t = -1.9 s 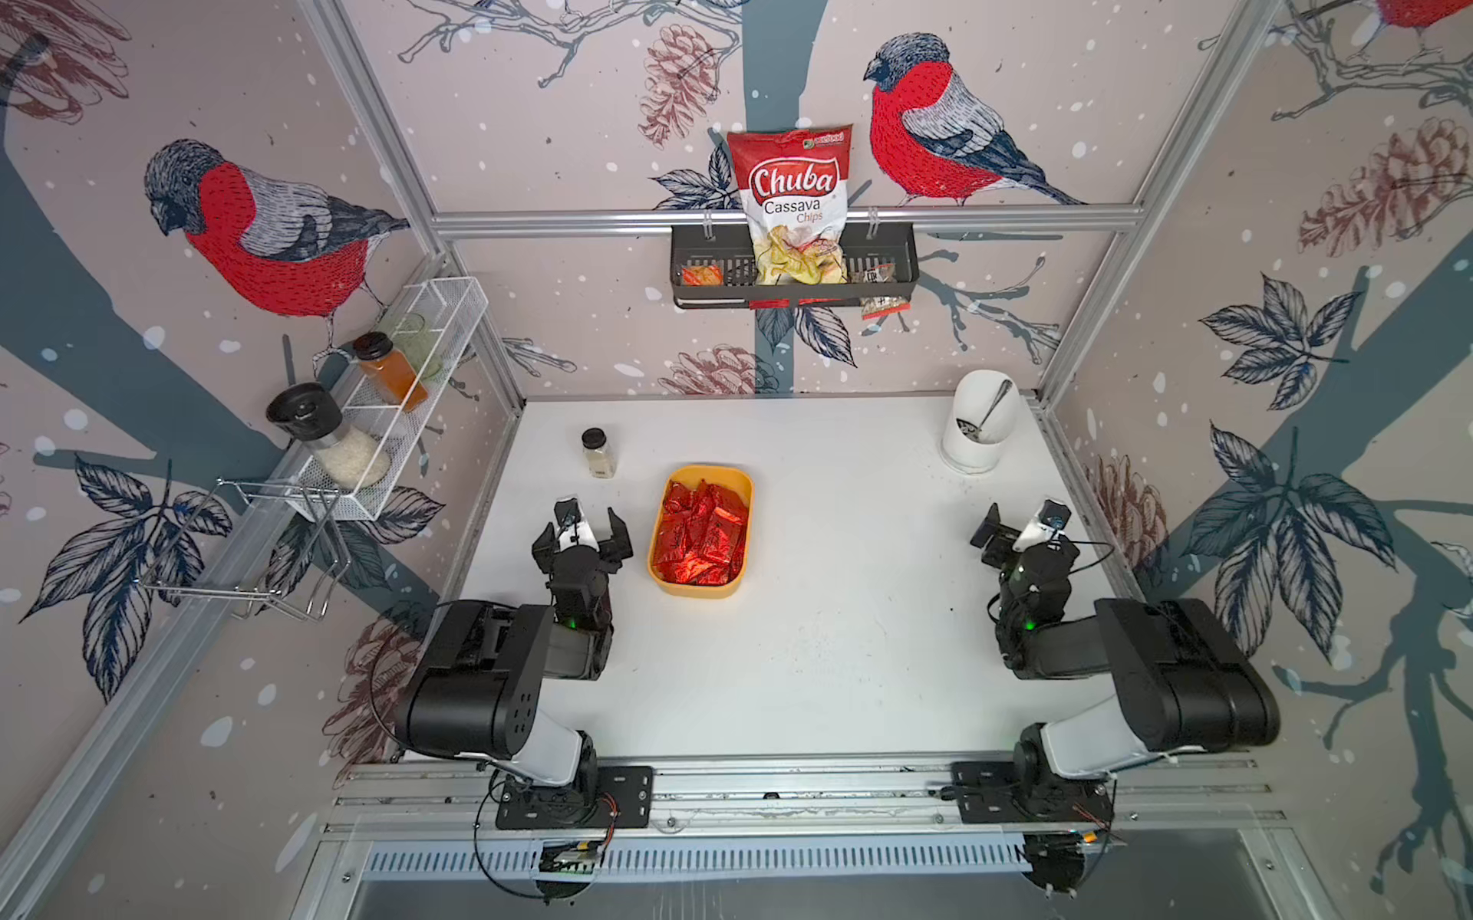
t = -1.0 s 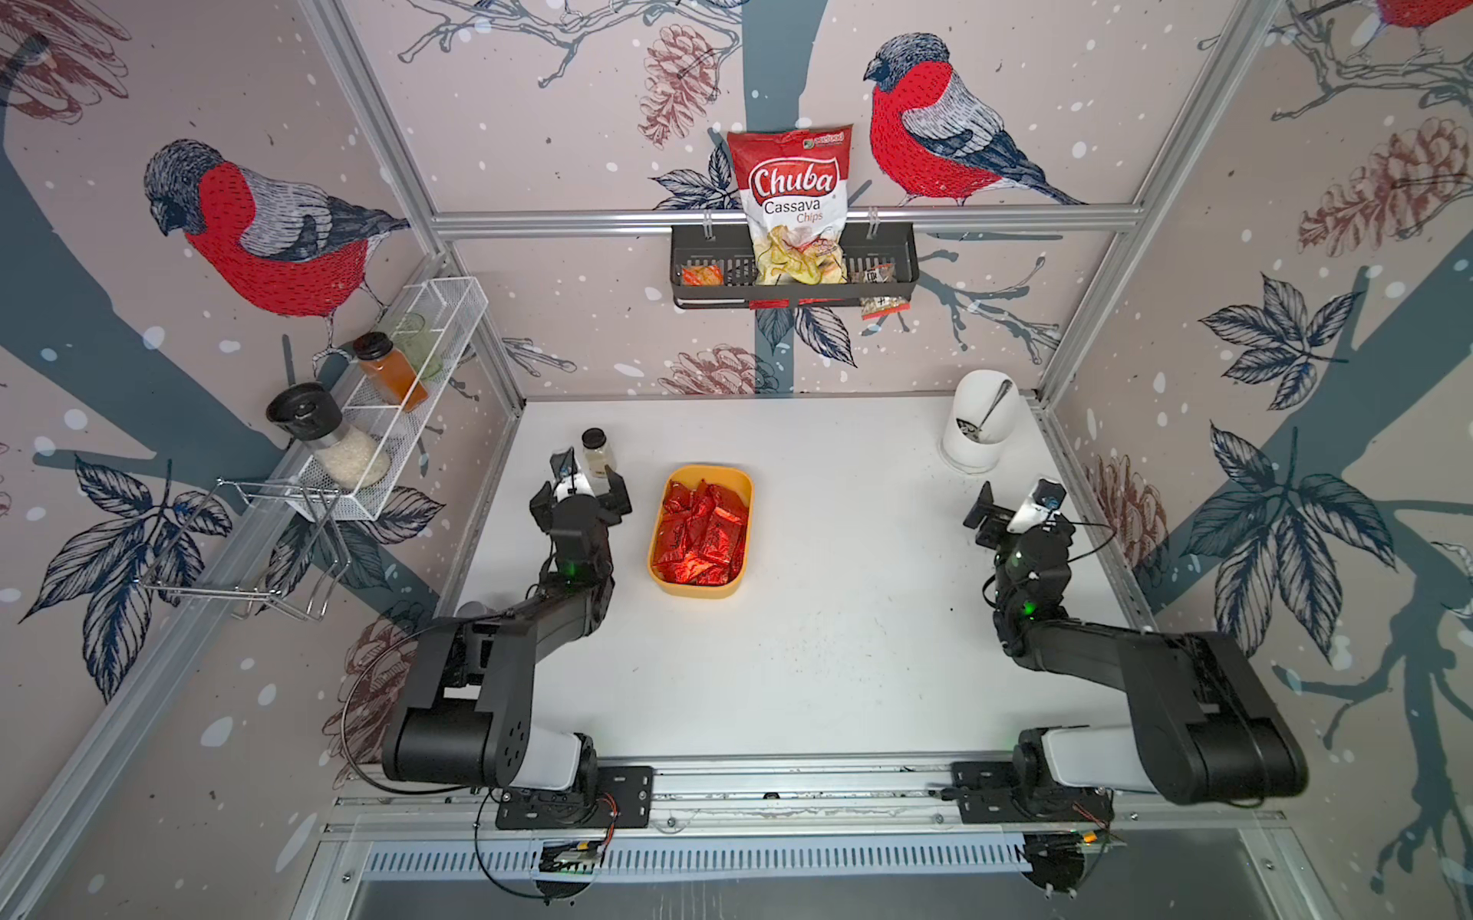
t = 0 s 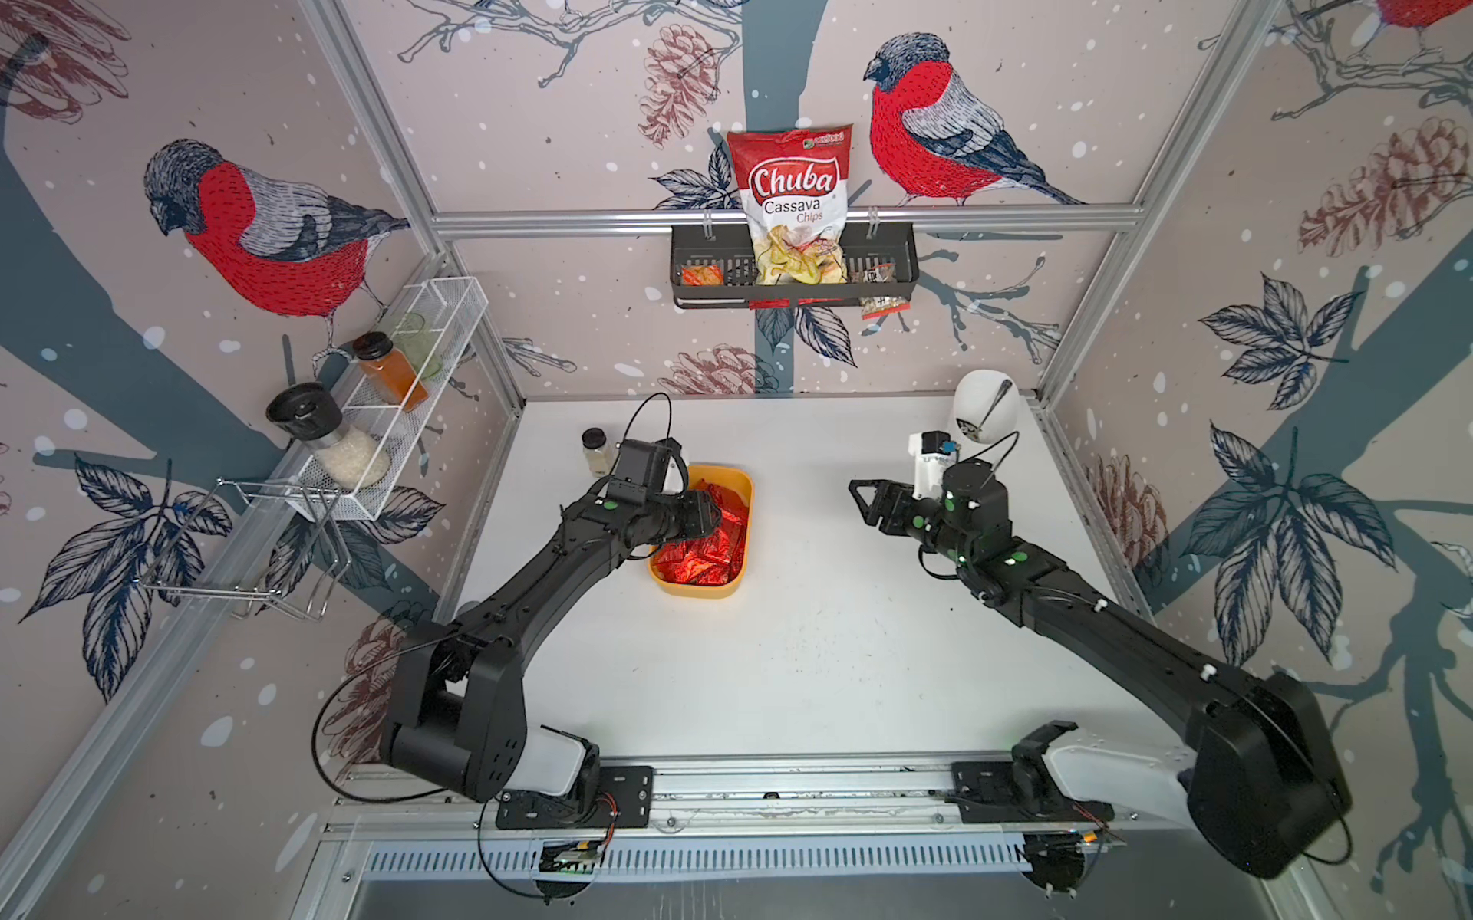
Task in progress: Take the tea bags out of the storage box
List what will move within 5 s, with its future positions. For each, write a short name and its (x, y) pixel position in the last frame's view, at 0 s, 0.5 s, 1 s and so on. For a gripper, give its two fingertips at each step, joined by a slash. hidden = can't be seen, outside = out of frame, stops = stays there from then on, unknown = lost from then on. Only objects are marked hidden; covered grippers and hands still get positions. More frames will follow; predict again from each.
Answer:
red tea bag: (697, 522) (697, 522) (697, 522) (697, 522) (759, 481) (888, 481) (923, 495) (921, 501) hidden hidden hidden
robot's left gripper: (697, 519)/(720, 515) (704, 530)/(724, 529) (703, 536)/(717, 536) (712, 540)/(713, 540) (749, 485)/(749, 485) (902, 476)/(902, 476) (917, 502)/(918, 502) (888, 472)/(912, 469) (743, 471)/(758, 468) (720, 492)/(732, 489) (722, 500)/(727, 498)
robot's right gripper: (852, 484)/(881, 489) (821, 510)/(851, 511) (819, 510)/(847, 512) (821, 508)/(849, 510) (879, 469)/(907, 475) (941, 466)/(970, 476) (943, 484)/(972, 494) (930, 488)/(960, 499) (839, 494)/(866, 499) (794, 510)/(820, 512) (795, 510)/(822, 512)

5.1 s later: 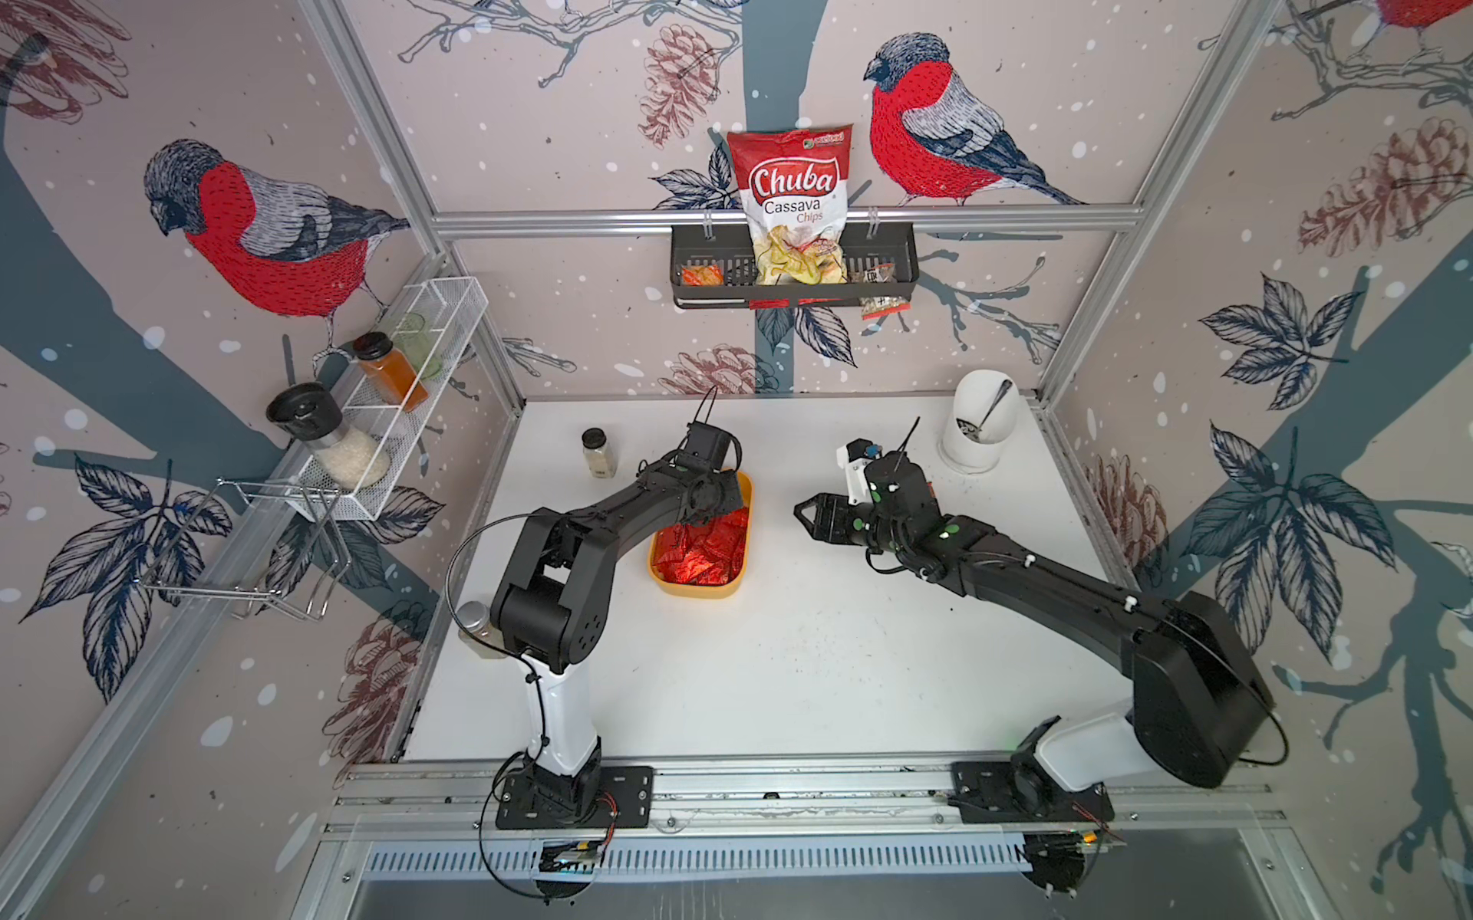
red tea bag: (727, 504) (736, 495) (787, 498) (838, 501) (879, 504) (879, 504) hidden (879, 504) stops
red tea bag: (695, 515) (695, 515) hidden hidden hidden hidden (695, 515) (695, 515) (698, 514) (747, 490) (774, 485)
robot's left gripper: (724, 499)/(725, 499) (731, 475)/(732, 475) (856, 488)/(857, 488) (879, 488)/(879, 488) (859, 477)/(879, 476) (753, 468)/(770, 466) (617, 500)/(640, 488) (609, 516)/(632, 504) (612, 522)/(634, 509) (619, 524)/(641, 512) (634, 537)/(655, 526)
robot's right gripper: (795, 510)/(822, 513) (828, 491)/(854, 496) (932, 489)/(958, 501) (939, 501)/(965, 514) (932, 503)/(958, 515) (835, 505)/(862, 511) (703, 501)/(723, 504) (677, 519)/(695, 523) (678, 528)/(687, 530) (720, 484)/(724, 486) (789, 480)/(793, 482)

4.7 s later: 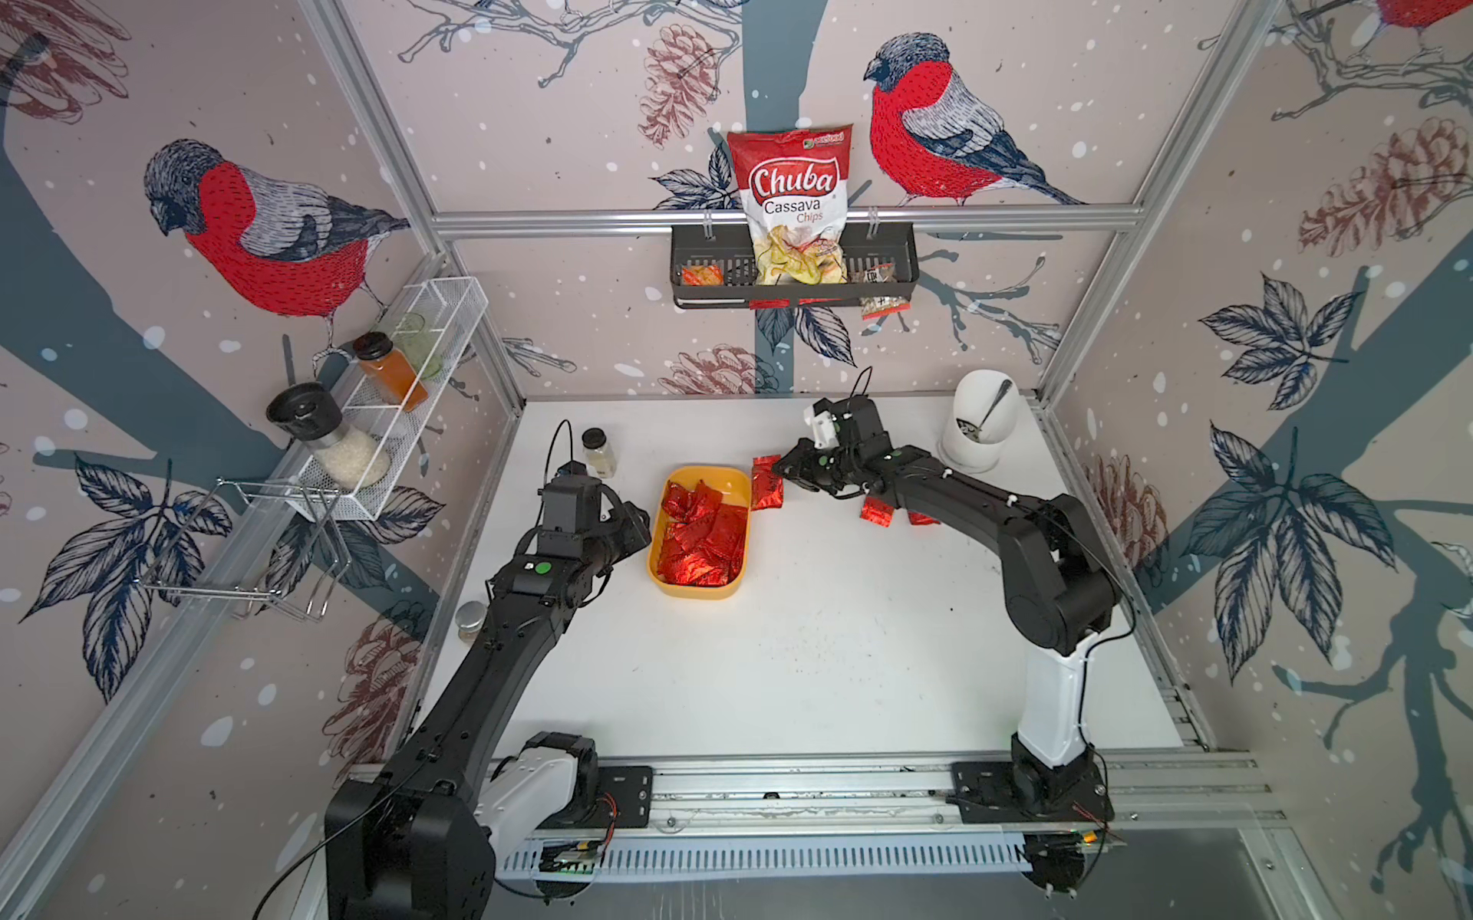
red tea bag: (766, 481) (779, 488) (792, 495) stops
red tea bag: (679, 499) hidden hidden hidden hidden hidden (708, 495) (814, 485) (837, 489) stops
robot's left gripper: (625, 528)/(646, 516) (642, 539)/(663, 528) (670, 520)/(692, 512) (696, 493)/(710, 492) (690, 496)/(703, 497) (697, 499)/(698, 499) (697, 460)/(698, 460) (810, 479)/(811, 479) (831, 488)/(831, 488) (822, 459)/(841, 455) (704, 473)/(723, 469)
robot's right gripper: (770, 469)/(774, 470) (789, 482)/(793, 484) (796, 479)/(815, 487) (811, 464)/(834, 470) (822, 486)/(846, 492) (823, 482)/(846, 487) (846, 472)/(870, 477) (896, 488)/(923, 495) (903, 500)/(930, 507) (896, 495)/(924, 503) (793, 495)/(820, 496)

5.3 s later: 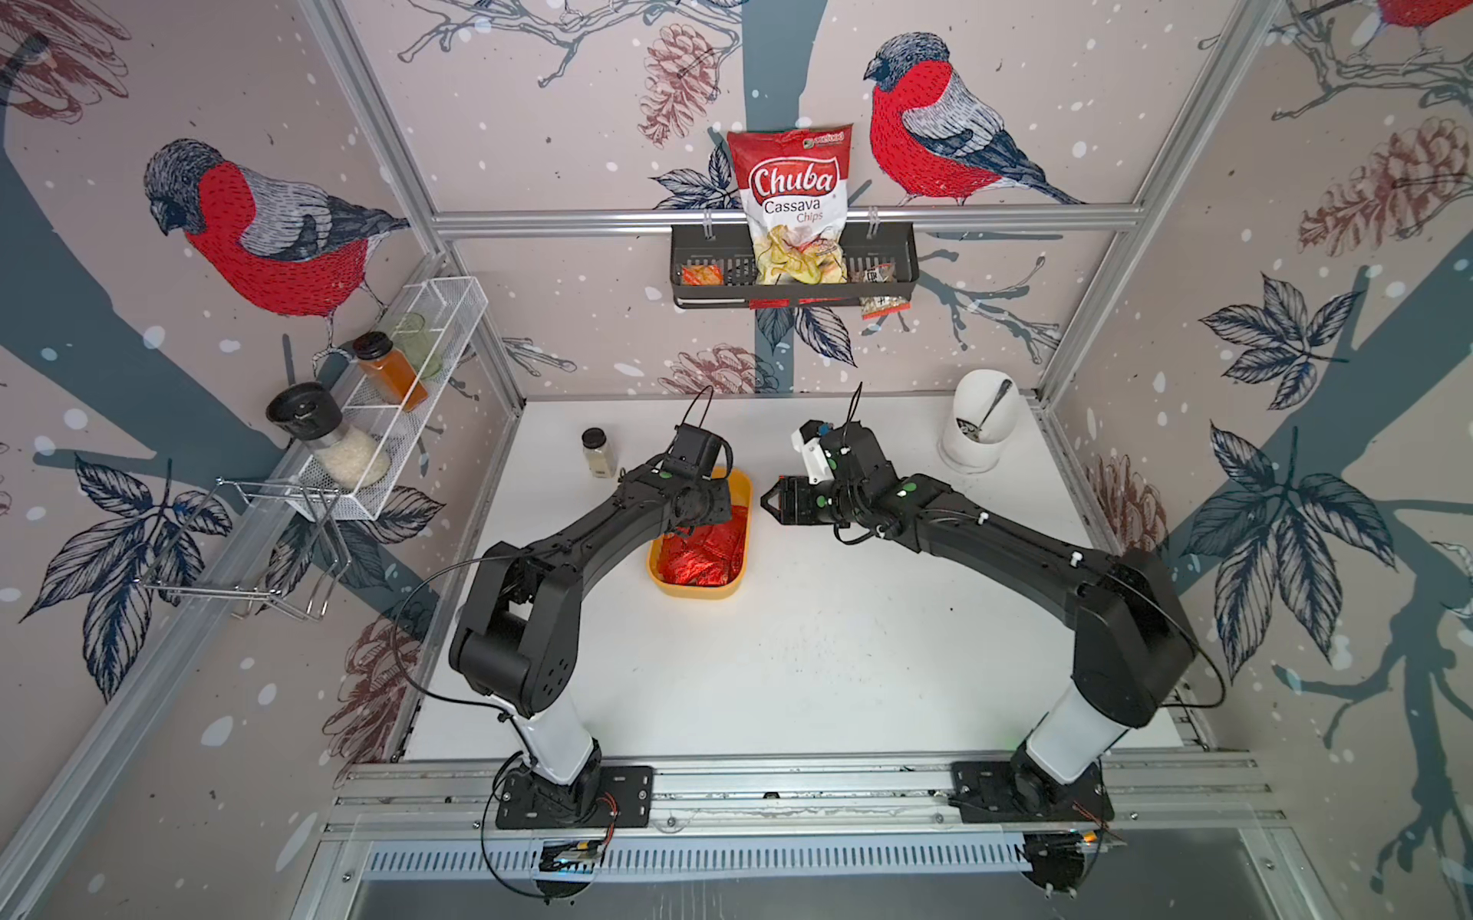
red tea bag: (718, 536) (718, 536) (719, 528) (769, 517) (865, 547) (932, 568) stops
robot's left gripper: (704, 508)/(721, 505) (712, 526)/(720, 525) (720, 521)/(721, 521) (740, 496)/(741, 496) (877, 535)/(878, 535) (922, 560)/(923, 560) (919, 571)/(940, 563) (875, 538)/(898, 532) (720, 512)/(744, 506) (679, 524)/(703, 519) (692, 529)/(716, 530)
robot's right gripper: (761, 502)/(787, 502) (767, 520)/(793, 519) (774, 515)/(800, 515) (839, 478)/(865, 481) (922, 481)/(951, 487) (929, 499)/(959, 505) (928, 504)/(958, 511) (915, 494)/(944, 502) (830, 490)/(857, 494) (768, 510)/(794, 511) (772, 517)/(797, 517)

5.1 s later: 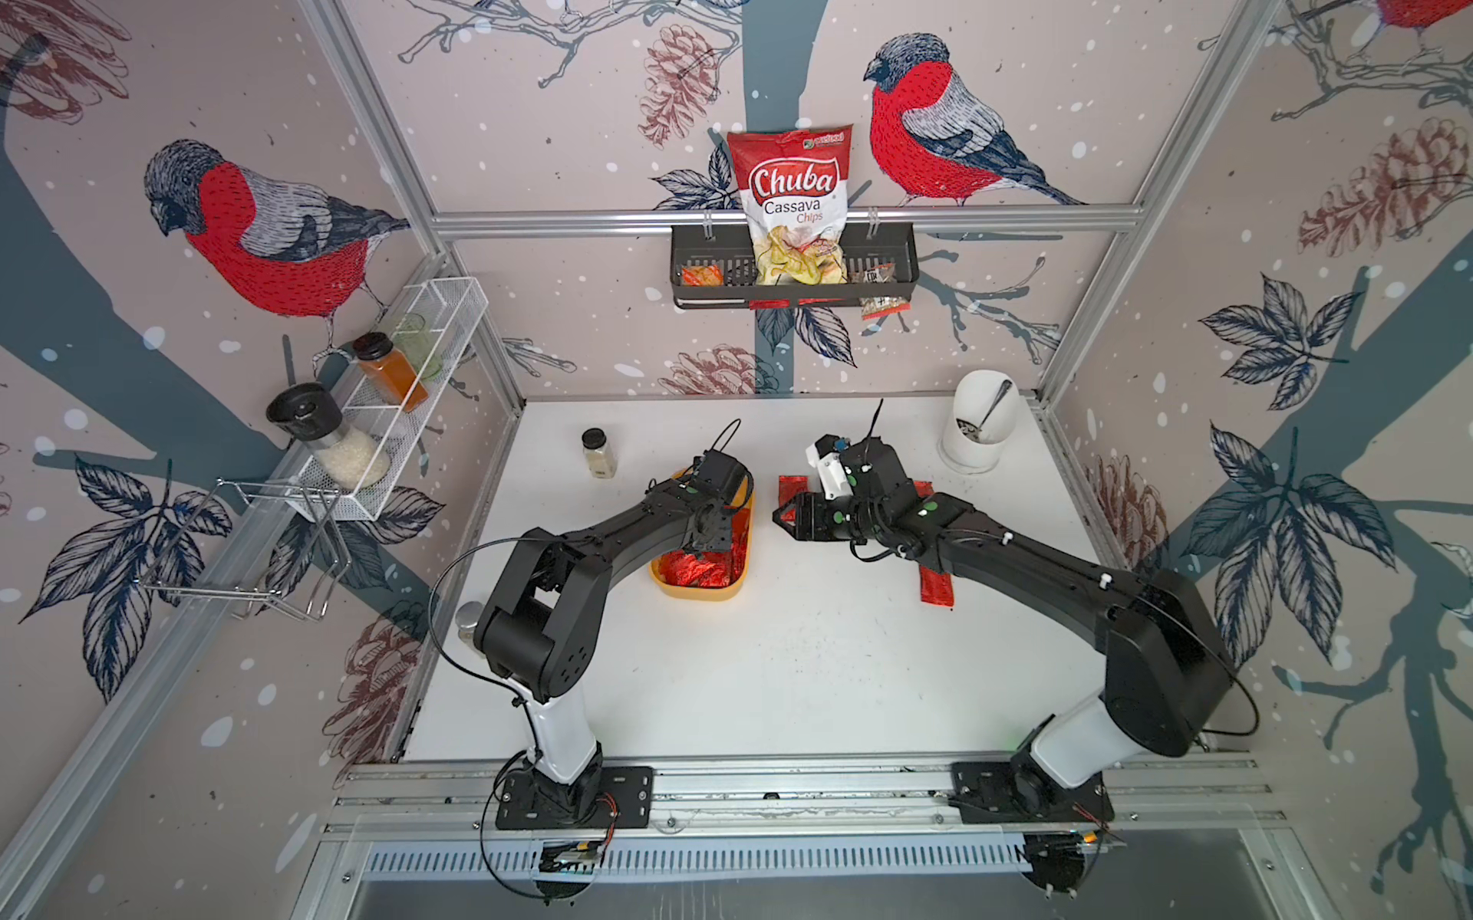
red tea bag: (693, 554) (685, 548) (700, 547) (817, 580) (872, 580) stops
robot's left gripper: (689, 533)/(713, 534) (695, 535)/(696, 535) (695, 491)/(696, 491) (824, 540)/(825, 539) (869, 543)/(870, 543) (883, 544)/(884, 544) (860, 538)/(881, 514) (776, 494)/(803, 478) (715, 514)/(749, 500) (721, 518)/(754, 505) (720, 525)/(753, 513)
robot's right gripper: (774, 517)/(799, 517) (782, 516)/(807, 516) (804, 506)/(829, 507) (874, 506)/(900, 509) (899, 520)/(926, 524) (903, 524)/(931, 529) (902, 532)/(932, 538) (841, 570)/(867, 575) (821, 564)/(848, 572) (837, 571)/(865, 579) (852, 570)/(885, 578)

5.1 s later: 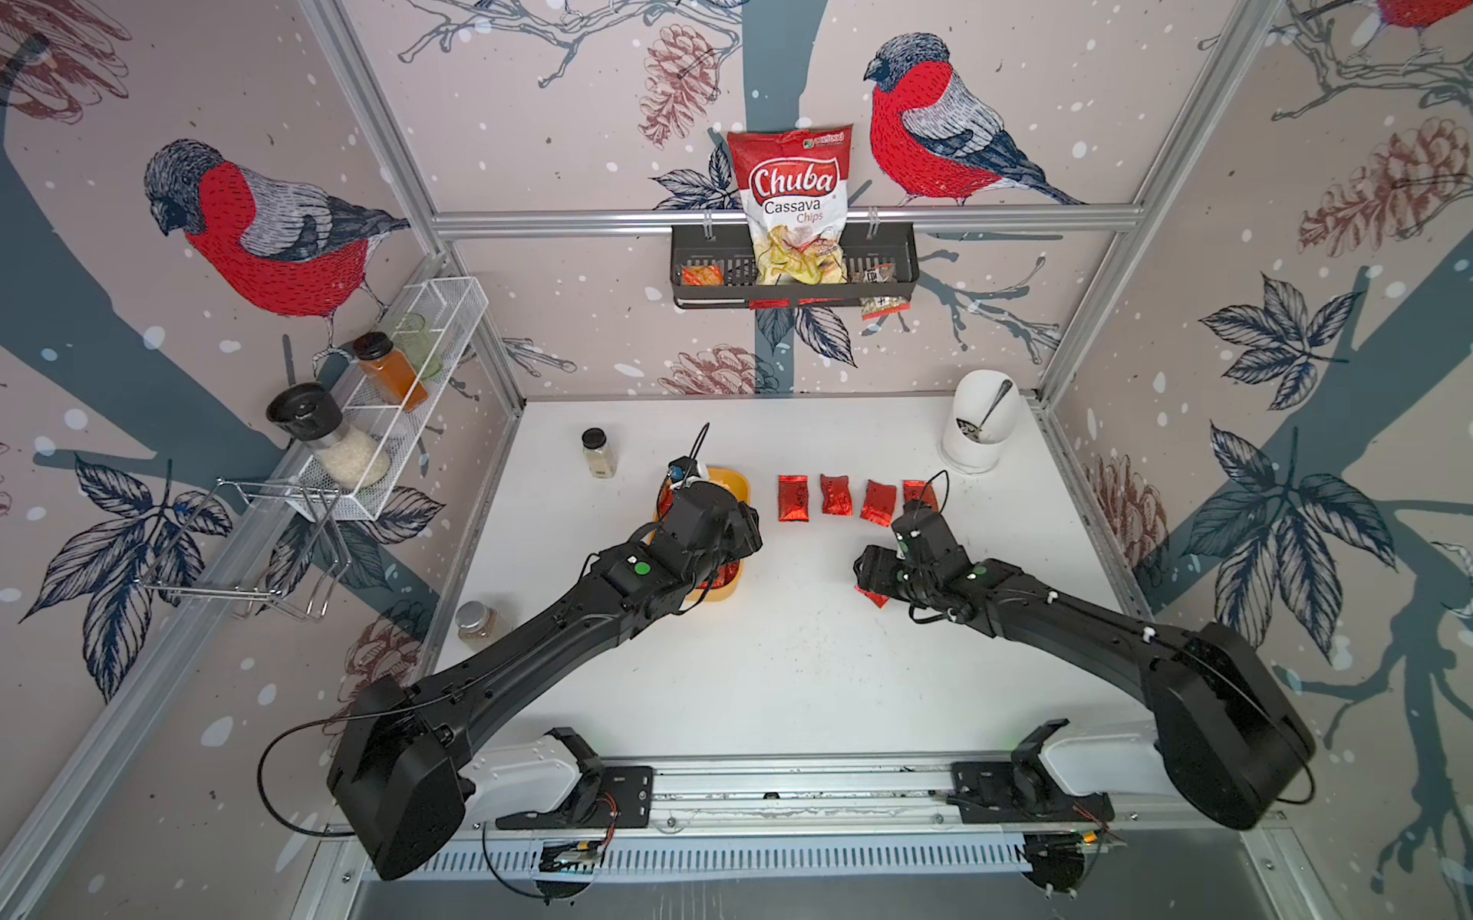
red tea bag: (711, 563) (711, 563) (711, 563) (711, 563) (711, 563) (712, 560) (762, 555) (814, 563) (843, 576) stops
robot's left gripper: (722, 526)/(755, 514) (721, 526)/(754, 514) (714, 524)/(748, 512) (711, 547)/(730, 544) (722, 555)/(735, 554) (730, 555)/(732, 555) (747, 529)/(748, 528) (824, 575)/(825, 575) (839, 580)/(840, 580) (817, 562)/(840, 552) (734, 519)/(761, 514)
robot's right gripper: (856, 565)/(894, 575) (867, 570)/(907, 583) (858, 543)/(896, 556) (868, 516)/(907, 525) (858, 508)/(897, 514) (857, 509)/(897, 515) (867, 507)/(907, 512) (900, 517)/(941, 525) (908, 520)/(950, 528) (907, 524)/(948, 533) (844, 521)/(881, 524)

